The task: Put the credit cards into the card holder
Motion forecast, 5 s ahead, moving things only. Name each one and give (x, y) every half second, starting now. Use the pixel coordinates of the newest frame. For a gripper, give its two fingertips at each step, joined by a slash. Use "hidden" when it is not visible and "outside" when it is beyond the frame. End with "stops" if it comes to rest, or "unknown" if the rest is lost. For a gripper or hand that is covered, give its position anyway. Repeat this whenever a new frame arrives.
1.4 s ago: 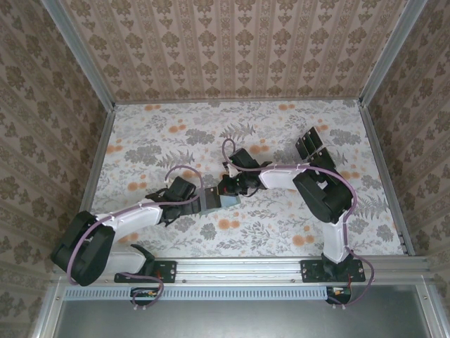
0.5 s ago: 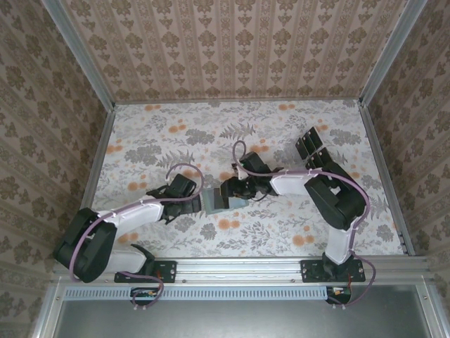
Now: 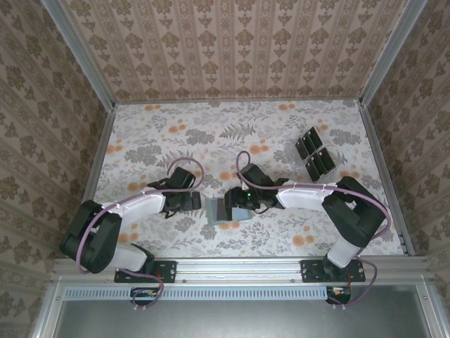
pale green card holder: (229, 209) (229, 209) (229, 210) (228, 210) (228, 211) (228, 211) (226, 212) (219, 216) (221, 214) (228, 206) (232, 203)
black credit card: (224, 209) (224, 209) (224, 210) (222, 210) (221, 211) (221, 211) (220, 212) (214, 218) (217, 215) (224, 207) (227, 204)
robot's left gripper: (170, 204)/(194, 202) (171, 204)/(195, 202) (172, 204)/(196, 203) (173, 203)/(198, 203) (174, 203)/(198, 202) (174, 203)/(198, 202) (179, 205)/(203, 203) stops
robot's right gripper: (227, 202)/(237, 203) (229, 202)/(236, 202) (226, 201)/(233, 201) (219, 199)/(226, 200) (222, 198)/(232, 199) (223, 201)/(228, 201) (222, 203)/(228, 204) (215, 209)/(221, 209) (216, 206)/(223, 206) (229, 194)/(236, 197) (229, 195)/(235, 196)

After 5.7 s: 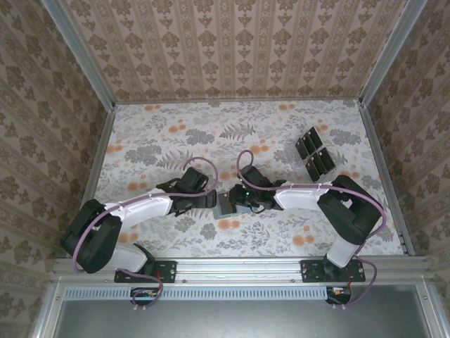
robot's left gripper: (187, 197)/(211, 197) (187, 197)/(211, 198) (187, 197)/(211, 199) (187, 197)/(210, 199) (187, 197)/(210, 198) (184, 195)/(208, 196) (182, 193)/(206, 194) (181, 192)/(205, 192) (178, 191)/(202, 190) (177, 195)/(201, 194) (178, 196)/(201, 195)
robot's right gripper: (231, 197)/(236, 198) (232, 197)/(236, 198) (231, 198)/(234, 199) (229, 199)/(232, 199) (227, 196)/(231, 197) (227, 195)/(233, 197) (226, 201)/(232, 202) (220, 202)/(226, 203) (225, 193)/(236, 194) (235, 193)/(246, 191) (231, 195)/(242, 193)

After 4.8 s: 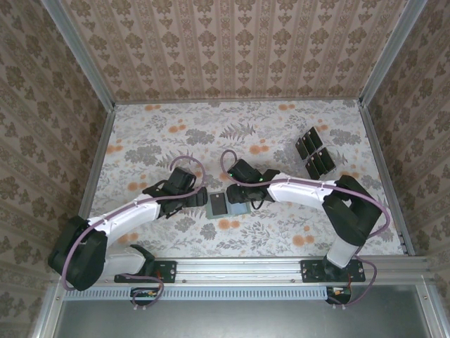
robot's left gripper: (177, 196)/(201, 195) (178, 196)/(202, 195) (179, 197)/(203, 195) (182, 195)/(205, 194) (182, 196)/(206, 194) (185, 196)/(208, 195) (191, 201)/(214, 202) (199, 200)/(221, 203) stops
robot's right gripper: (232, 195)/(243, 192) (232, 198)/(243, 195) (228, 194)/(238, 195) (230, 196)/(240, 198) (233, 198)/(242, 199) (228, 197)/(237, 199) stops

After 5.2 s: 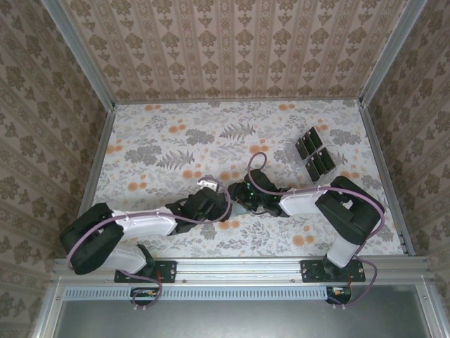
robot's left gripper: (204, 199)/(227, 205) (205, 201)/(227, 207) (205, 201)/(228, 208) (205, 201)/(228, 207) (205, 200)/(228, 207) (205, 200)/(228, 207) (205, 200)/(228, 207) (205, 200)/(228, 207) (205, 200)/(228, 207) (194, 200)/(218, 206) (171, 196)/(196, 196)
robot's right gripper: (228, 193)/(236, 199) (228, 192)/(236, 199) (230, 191)/(239, 198) (233, 186)/(243, 192) (234, 191)/(244, 197) (233, 191)/(243, 196) (232, 189)/(242, 193) (232, 192)/(242, 196) (228, 191)/(237, 195) (226, 192)/(235, 196) (210, 193)/(220, 197)

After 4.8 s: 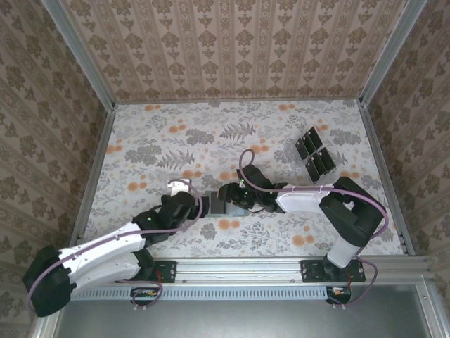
black credit card: (312, 170) (312, 170) (312, 170) (312, 170) (312, 170) (307, 169) (297, 168) (295, 166) (295, 163) stops
robot's left gripper: (178, 196)/(203, 197) (169, 198)/(193, 196) (177, 199)/(201, 199) (185, 195)/(208, 196) stops
robot's right gripper: (219, 196)/(229, 200) (206, 197)/(217, 201) (255, 149)/(267, 153) (301, 164)/(311, 164) (308, 168)/(318, 168) (308, 172)/(313, 171) (306, 173)/(308, 173) (301, 172)/(306, 172) (303, 168)/(306, 168) stops

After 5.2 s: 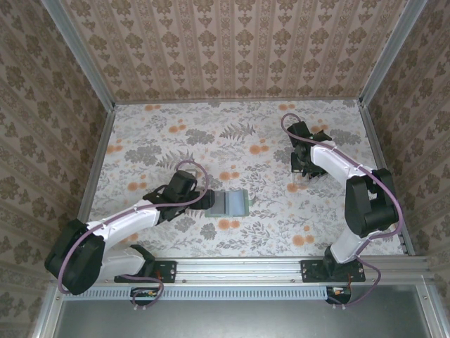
black credit card: (296, 162) (296, 162) (292, 160) (264, 176) (242, 189) (236, 192) (236, 192) (235, 193) (234, 194) (232, 196) (229, 197)
robot's right gripper: (307, 168)/(307, 168) (306, 168)/(306, 168) (302, 154)/(302, 154) (255, 182)/(255, 182) (244, 188)/(244, 188) (241, 191)/(241, 191) (241, 192)/(241, 192) (240, 192)/(240, 192) (238, 193)/(238, 193) (235, 195)/(235, 195) (234, 196)/(234, 196)

